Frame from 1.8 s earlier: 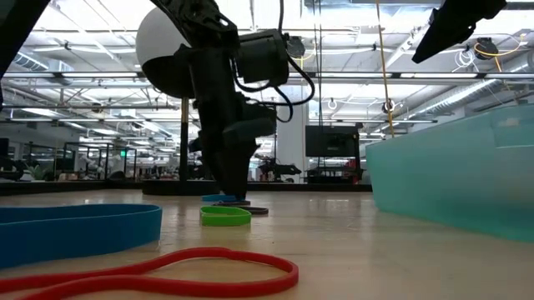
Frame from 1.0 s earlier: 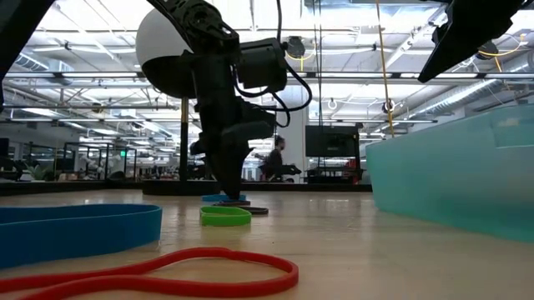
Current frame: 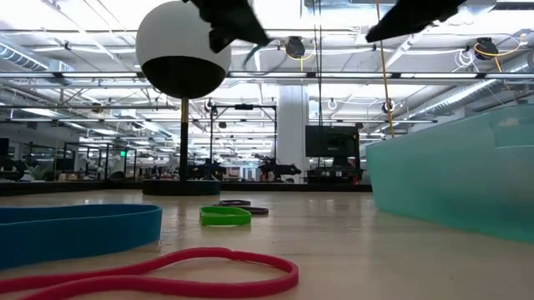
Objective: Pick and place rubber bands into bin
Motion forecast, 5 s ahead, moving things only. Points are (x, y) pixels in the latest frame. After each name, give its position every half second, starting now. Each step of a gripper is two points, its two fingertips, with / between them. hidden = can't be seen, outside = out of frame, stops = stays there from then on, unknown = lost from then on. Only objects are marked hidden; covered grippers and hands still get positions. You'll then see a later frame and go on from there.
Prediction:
small blue rubber band: (264, 57) (282, 32) (282, 29) (278, 29) (279, 28) (316, 25) (390, 13) (482, 40) hidden hidden hidden
robot's left gripper: (267, 42)/(267, 42) (282, 16)/(282, 15) (282, 13)/(282, 13) (282, 12)/(282, 11) (282, 14)/(282, 8) (255, 52)/(253, 33) (222, 81)/(222, 68) (223, 80)/(222, 69) (224, 80)/(222, 69) (224, 80)/(223, 68) (228, 78)/(227, 66)
robot's right gripper: (371, 34)/(368, 38) (333, 18)/(331, 25) (301, 17)/(301, 24) (287, 16)/(287, 20) (287, 18)/(287, 18) (303, 14)/(303, 14) (382, 2)/(382, 2) (511, 66)/(511, 66) outside outside outside

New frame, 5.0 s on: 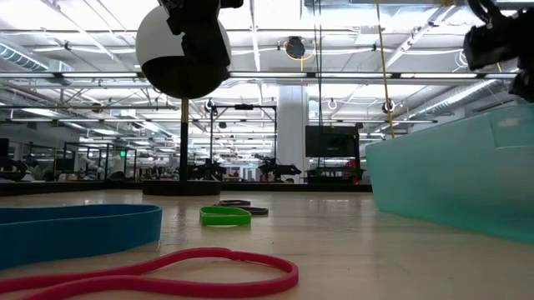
black rubber band: (239, 208) (239, 208) (239, 208) (239, 208) (239, 208) (239, 208) (236, 208) (238, 208) (236, 94) (281, 27) (292, 10)
robot's left gripper: (228, 78)/(227, 66) (236, 71)/(227, 60) (252, 77)/(226, 73) (246, 151)/(209, 156) (234, 197)/(196, 203) (222, 219)/(185, 222) (214, 220)/(205, 222) (213, 208)/(212, 208) (243, 75)/(243, 75) outside outside
robot's right gripper: outside (486, 101)/(479, 109) (449, 88)/(443, 96) (428, 82)/(426, 92) (423, 75)/(421, 87) (420, 72)/(419, 84) (420, 71)/(418, 84) (419, 70)/(417, 83) (417, 67)/(414, 80) (390, 19)/(380, 33) outside

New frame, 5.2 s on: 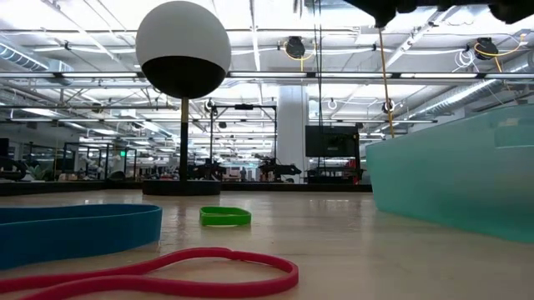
black rubber band: (296, 2) (304, 4) (303, 3) (298, 3) (303, 5) (343, 5) (438, 23) (507, 52) hidden hidden hidden
robot's left gripper: outside outside outside outside outside (248, 34)/(243, 19) (217, 71)/(212, 61) (217, 71)/(212, 61) (217, 71)/(212, 61) (218, 70)/(213, 60) (234, 54)/(226, 40)
robot's right gripper: outside outside outside outside outside outside outside (518, 108)/(518, 108) outside outside (513, 101)/(499, 117)

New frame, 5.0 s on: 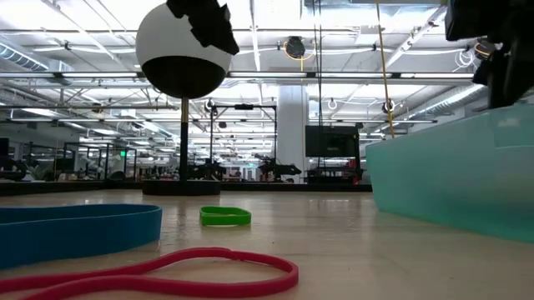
green rubber band: (225, 216) (225, 216) (225, 216) (225, 216) (217, 156) (205, 77) hidden hidden hidden hidden hidden
robot's left gripper: (236, 52)/(228, 38) (244, 123)/(236, 114) (227, 201)/(217, 206) (213, 217)/(207, 220) (196, 207)/(196, 207) (232, 46)/(232, 46) outside outside outside outside outside
robot's right gripper: (509, 97)/(495, 114) (504, 85)/(485, 102) (497, 71)/(478, 92) (496, 69)/(478, 91) (496, 69)/(478, 91) (486, 16)/(461, 48) outside outside outside outside outside

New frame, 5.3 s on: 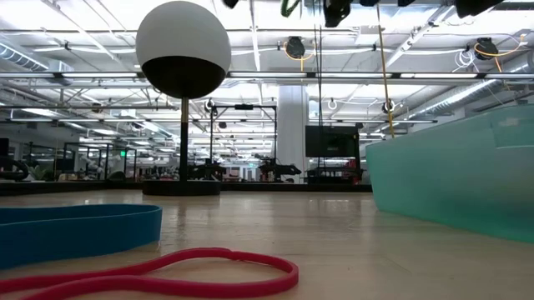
green rubber band: (290, 3) (390, 12) (490, 87) hidden hidden hidden hidden hidden hidden hidden hidden
robot's left gripper: outside (206, 68)/(202, 56) (204, 70)/(200, 58) (207, 68)/(203, 55) (212, 65)/(208, 52) (215, 63)/(211, 49) (199, 110)/(182, 101) (171, 193)/(146, 199) (157, 203)/(127, 209) (147, 215)/(132, 217) (144, 215)/(143, 215)
robot's right gripper: outside outside (524, 83)/(524, 83) outside outside outside (503, 92)/(488, 103) (494, 86)/(480, 97) (492, 83)/(479, 96) (490, 78)/(476, 92) (491, 78)/(477, 92)

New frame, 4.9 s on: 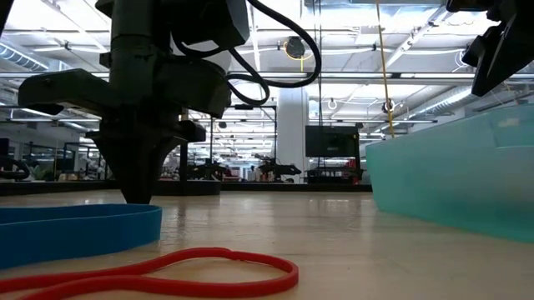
orange rubber band: hidden (150, 152) (205, 59) hidden hidden hidden hidden (271, 2) (360, 10) (469, 71) hidden
robot's left gripper: (144, 217)/(142, 217) (168, 130)/(168, 129) (235, 37)/(235, 37) outside outside outside outside outside (236, 54)/(230, 38) (233, 57)/(228, 41) (233, 57)/(227, 42)
robot's right gripper: (491, 78)/(477, 92) (493, 78)/(479, 91) outside/(424, 18) outside outside outside outside outside outside (507, 58)/(507, 58) outside

